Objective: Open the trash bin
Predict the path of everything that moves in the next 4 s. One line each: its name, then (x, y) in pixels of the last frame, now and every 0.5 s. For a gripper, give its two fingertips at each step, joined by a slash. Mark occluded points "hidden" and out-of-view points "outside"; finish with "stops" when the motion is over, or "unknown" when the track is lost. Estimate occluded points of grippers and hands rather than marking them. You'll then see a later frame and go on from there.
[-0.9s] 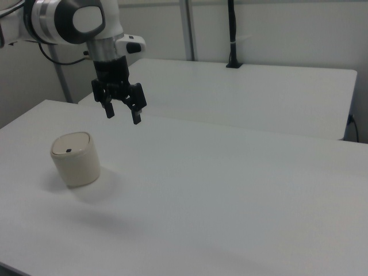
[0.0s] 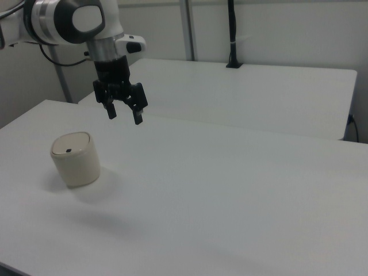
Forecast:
small cream trash bin: (75, 159) (75, 159) (75, 159) (75, 159) (75, 159) (75, 159) (75, 158) (75, 156) (74, 150)
gripper: (138, 124)/(114, 119) (137, 123)/(113, 119) (136, 130)/(116, 127) (109, 127)/(106, 127) (77, 133)/(77, 133) (70, 145)/(70, 145) (70, 146)/(69, 146) (74, 136)/(74, 136) (118, 124)/(101, 122)

